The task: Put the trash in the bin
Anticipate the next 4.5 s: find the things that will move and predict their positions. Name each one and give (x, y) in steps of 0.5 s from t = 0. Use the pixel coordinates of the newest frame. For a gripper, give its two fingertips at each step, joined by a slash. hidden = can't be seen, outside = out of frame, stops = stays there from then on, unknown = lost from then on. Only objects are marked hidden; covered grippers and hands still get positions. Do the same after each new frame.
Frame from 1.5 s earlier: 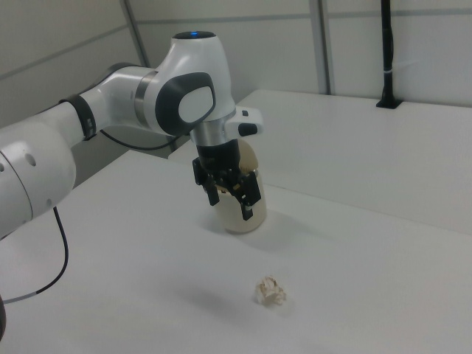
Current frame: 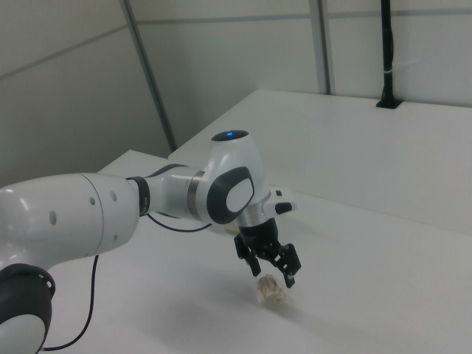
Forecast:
crumpled paper ball: (271, 291) (269, 292) (273, 266) (277, 240) (260, 214) (242, 189) (232, 175) hidden hidden hidden
gripper: (290, 284)/(259, 274) (283, 300)/(256, 293) (278, 299)/(267, 297) (278, 255)/(276, 254) (261, 208)/(260, 207) (227, 180)/(226, 180) (231, 189)/(221, 181) (232, 192)/(214, 178) (224, 214)/(201, 204) (229, 223)/(205, 214)

